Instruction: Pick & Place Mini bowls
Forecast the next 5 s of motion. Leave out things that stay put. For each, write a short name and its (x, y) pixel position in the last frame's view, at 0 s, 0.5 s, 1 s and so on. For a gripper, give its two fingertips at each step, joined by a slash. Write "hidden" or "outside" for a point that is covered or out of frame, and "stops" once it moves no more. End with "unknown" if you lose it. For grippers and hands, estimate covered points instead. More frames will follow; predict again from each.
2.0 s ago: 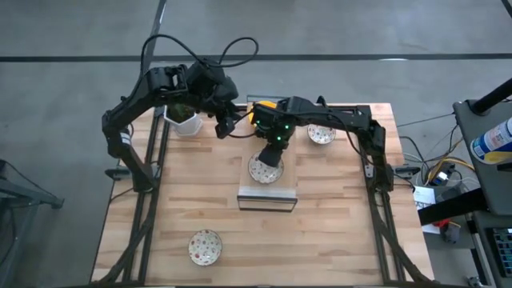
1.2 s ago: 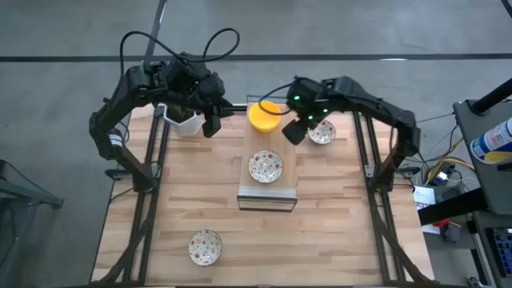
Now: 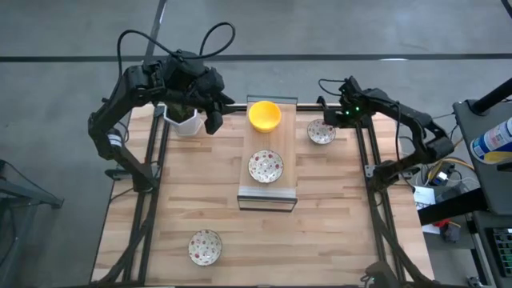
floral patterned mini bowl: (322, 131) (322, 131) (319, 127) (304, 131) (288, 135) (276, 150) (265, 165) stops
robot's left gripper: (234, 103)/(236, 109) (234, 102)/(236, 109) (233, 103)/(235, 109) (232, 104)/(234, 110) (233, 104)/(234, 110) (231, 106)/(233, 112) (231, 107)/(232, 114) (231, 107)/(232, 114) (231, 109)/(232, 115) (216, 138)/(217, 144) (202, 170)/(203, 175)
robot's right gripper: (332, 127)/(337, 128) (328, 129)/(332, 130) (329, 127)/(329, 127) (330, 118)/(330, 118) (300, 130)/(300, 130) (279, 151)/(279, 151) (275, 155)/(275, 155) (274, 156)/(275, 155) (274, 158)/(278, 154) (272, 150)/(278, 142) (272, 151)/(278, 142)

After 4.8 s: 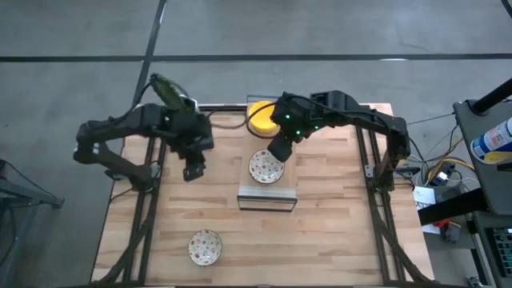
floral patterned mini bowl: (205, 247) (205, 247) (205, 247) (205, 247) (205, 247) (205, 242) (216, 218) (252, 155) (266, 161) stops
robot's left gripper: (206, 160)/(207, 166) (197, 190)/(198, 195) (199, 213)/(201, 217) (202, 226)/(203, 231) (206, 230)/(208, 235) (206, 232)/(206, 233) (213, 208)/(213, 208) (244, 150)/(244, 150) (256, 152)/(256, 152) (257, 150)/(259, 151) (262, 141)/(264, 141)
robot's right gripper: (272, 146)/(278, 138) (270, 152)/(276, 143) (270, 154)/(276, 145) (273, 156)/(278, 147) (282, 157)/(287, 147) (286, 155)/(290, 144) (292, 147)/(297, 135) (300, 134)/(306, 123) (305, 133)/(311, 122) (307, 134)/(312, 123) (314, 136)/(317, 130)

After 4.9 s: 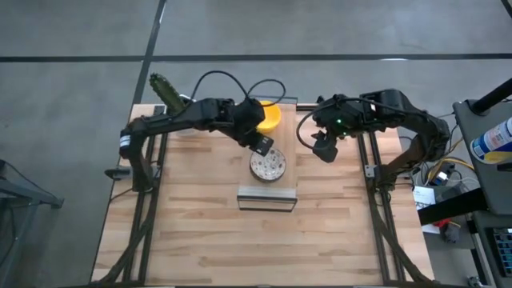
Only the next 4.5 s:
robot's left gripper: (260, 144)/(263, 146) (265, 136)/(265, 136) (227, 157)/(227, 157) (209, 171)/(209, 171) stops
robot's right gripper: (311, 136)/(316, 127) (305, 141)/(305, 141) (317, 159)/(317, 159) (318, 162)/(318, 162) (322, 163)/(322, 163) (324, 156)/(324, 156) stops

